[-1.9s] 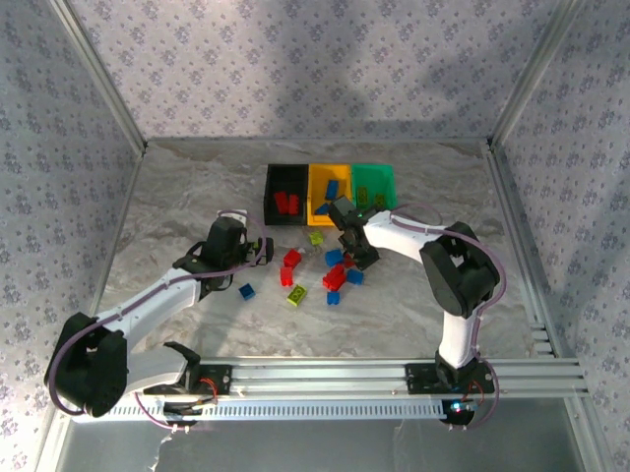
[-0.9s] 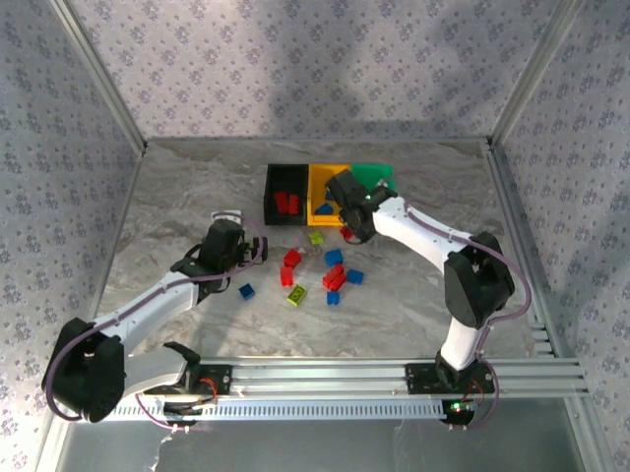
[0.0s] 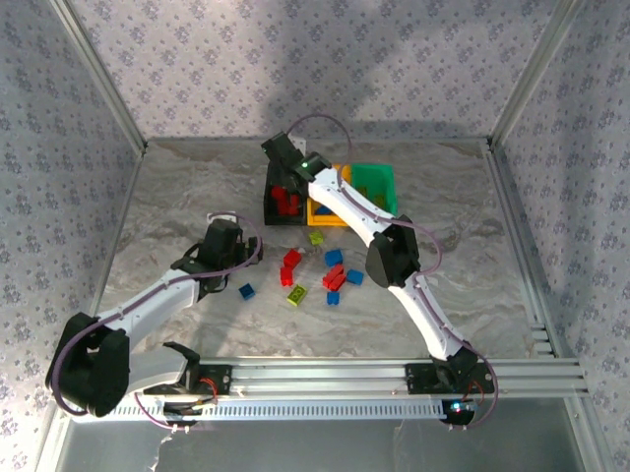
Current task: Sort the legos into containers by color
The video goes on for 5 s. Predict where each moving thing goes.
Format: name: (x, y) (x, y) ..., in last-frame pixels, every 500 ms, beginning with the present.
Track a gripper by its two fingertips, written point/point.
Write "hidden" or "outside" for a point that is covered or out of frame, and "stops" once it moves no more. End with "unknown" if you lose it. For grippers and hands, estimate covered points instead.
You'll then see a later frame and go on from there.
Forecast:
robot's left gripper: (220, 245)/(254, 243) (230, 249)/(263, 249) (242, 247)/(270, 246) (244, 248)/(264, 247) (246, 249)/(255, 248) (265, 245)/(274, 245) (337, 202)/(346, 203) (360, 186)/(377, 190) (344, 196)/(369, 204) (282, 207)/(310, 211) (238, 240)/(266, 240)
robot's right gripper: (277, 174)/(296, 177) (290, 191)/(308, 190) (325, 207)/(344, 205) (334, 211)/(354, 210) (345, 211)/(364, 211) (390, 229)/(409, 233) (411, 254)/(429, 260) (402, 256)/(419, 262) (372, 261)/(390, 262) (335, 252)/(353, 251) (310, 238)/(328, 236)

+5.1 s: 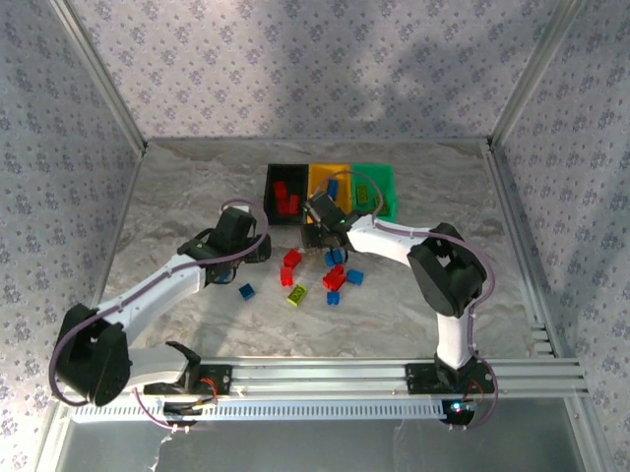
rectangular lime green brick: (296, 295) (296, 295) (296, 295) (296, 295) (296, 295) (296, 295) (296, 295) (297, 294) (300, 288) hidden (364, 202)
robot's left gripper: (234, 245)/(263, 243) (226, 261)/(255, 258) (229, 263)/(257, 260) (235, 266)/(262, 264) (236, 268)/(263, 265) (235, 269)/(263, 266) (237, 270)/(264, 268) (236, 269)/(264, 266) (236, 269)/(264, 267) (240, 270)/(267, 266) (239, 275)/(266, 271)
robot's right gripper: (308, 237)/(326, 234) (310, 243)/(324, 240) (314, 241)/(324, 239) (350, 212)/(361, 212) (365, 207)/(381, 209) (322, 243)/(337, 239) (300, 298)/(314, 284) (291, 304)/(307, 287) (292, 304)/(303, 292) (318, 244)/(334, 237) (361, 203)/(378, 203)

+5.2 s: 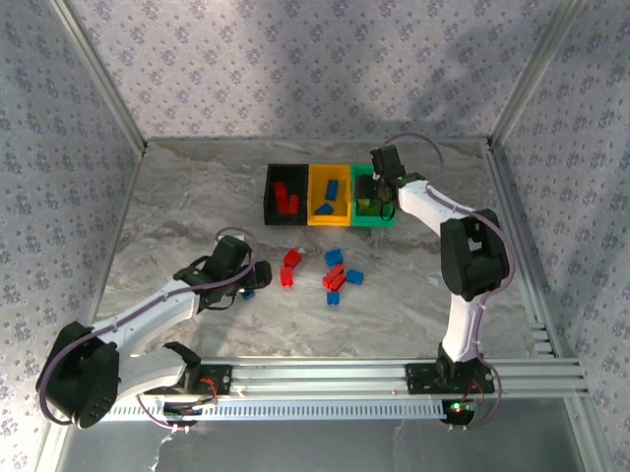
blue brick: hidden hidden hidden hidden (220, 272) hidden hidden hidden (337, 202) (341, 209) (341, 209)
robot's left gripper: (238, 276)/(265, 272) (229, 280)/(257, 275) (204, 280)/(232, 271) (210, 272)/(234, 264) (218, 274)/(233, 270) (231, 263)/(239, 261) (249, 239)/(257, 238) (312, 185)/(320, 185) (318, 185)/(346, 191) (286, 216)/(316, 222) (244, 266)/(274, 269)
robot's right gripper: (361, 189)/(382, 190) (351, 204)/(372, 203) (346, 230)/(367, 224) (350, 243)/(371, 236) (353, 240)/(375, 232) (374, 232)/(397, 227) (384, 238)/(407, 234) (385, 242)/(408, 239) (386, 241)/(409, 239) (385, 242)/(407, 239) (380, 245)/(403, 242)

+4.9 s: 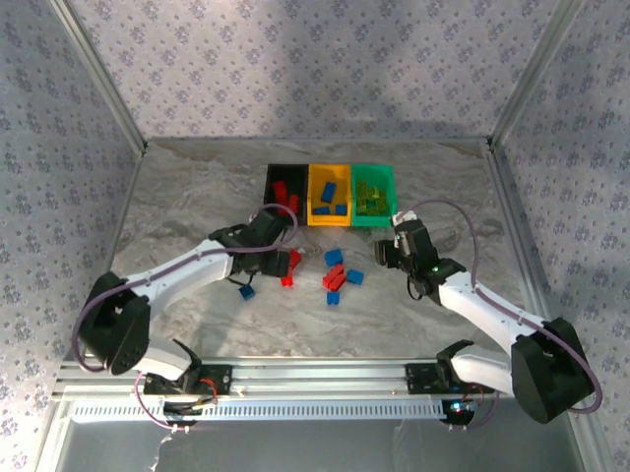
small blue square brick: (247, 291) (247, 291) hidden hidden hidden hidden hidden hidden (333, 202) stops
robot's left gripper: (250, 261)/(281, 265) (232, 286)/(259, 284) (239, 294)/(256, 291) (246, 292)/(256, 290) (261, 256)/(271, 255) (285, 207)/(295, 206) (319, 184)/(329, 185) (308, 200)/(333, 204) (273, 249)/(298, 253) (250, 241)/(274, 243) (238, 242)/(262, 244)
robot's right gripper: (381, 244)/(403, 242) (380, 245)/(402, 242) (379, 245)/(401, 242) (379, 245)/(402, 242) (380, 245)/(402, 242) (380, 244)/(402, 241) (378, 245)/(401, 242) (373, 248)/(395, 244) (352, 263)/(372, 258) (354, 276)/(376, 273) (342, 274)/(364, 271)

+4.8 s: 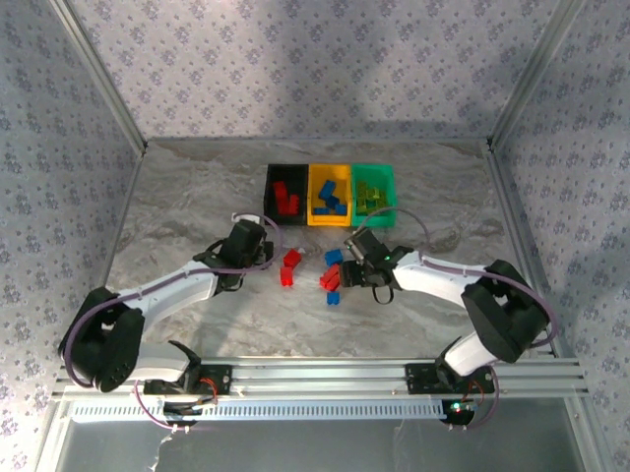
robot's right gripper: (347, 276)/(368, 274) (345, 274)/(367, 272) (349, 278)/(365, 277) (337, 263)/(353, 261) (323, 205)/(338, 204) (316, 203)/(336, 200) (324, 251)/(345, 245) (324, 257)/(344, 251) stops

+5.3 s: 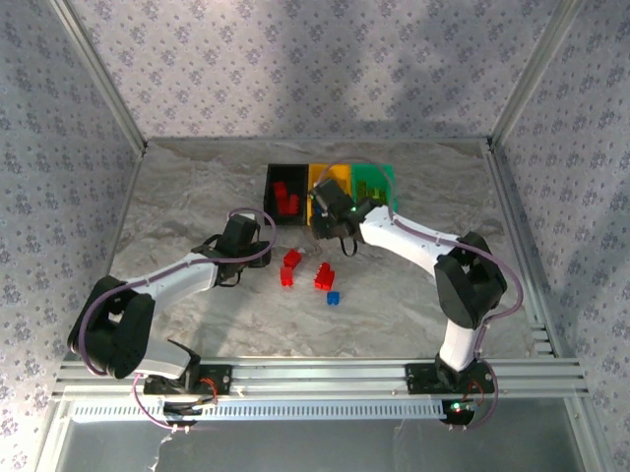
small blue square brick: (333, 298) (333, 298) (333, 298) hidden hidden hidden hidden hidden hidden hidden (323, 206)
robot's left gripper: (241, 250)/(263, 250) (241, 250)/(263, 250) (241, 250)/(264, 250) (242, 251)/(265, 251) (242, 251)/(265, 251) (242, 251)/(265, 251) (243, 251)/(265, 251) (243, 251)/(265, 251) (248, 250)/(270, 250) (276, 250)/(296, 255) (286, 246)/(304, 254)
robot's right gripper: (320, 226)/(335, 222) (322, 177)/(340, 175) (316, 222)/(337, 217) (328, 290)/(347, 280) (324, 297)/(345, 292) (329, 298)/(340, 296) (328, 264)/(338, 261) (327, 196)/(337, 195) (318, 196)/(335, 194) (334, 229)/(352, 225) (351, 248)/(369, 243)

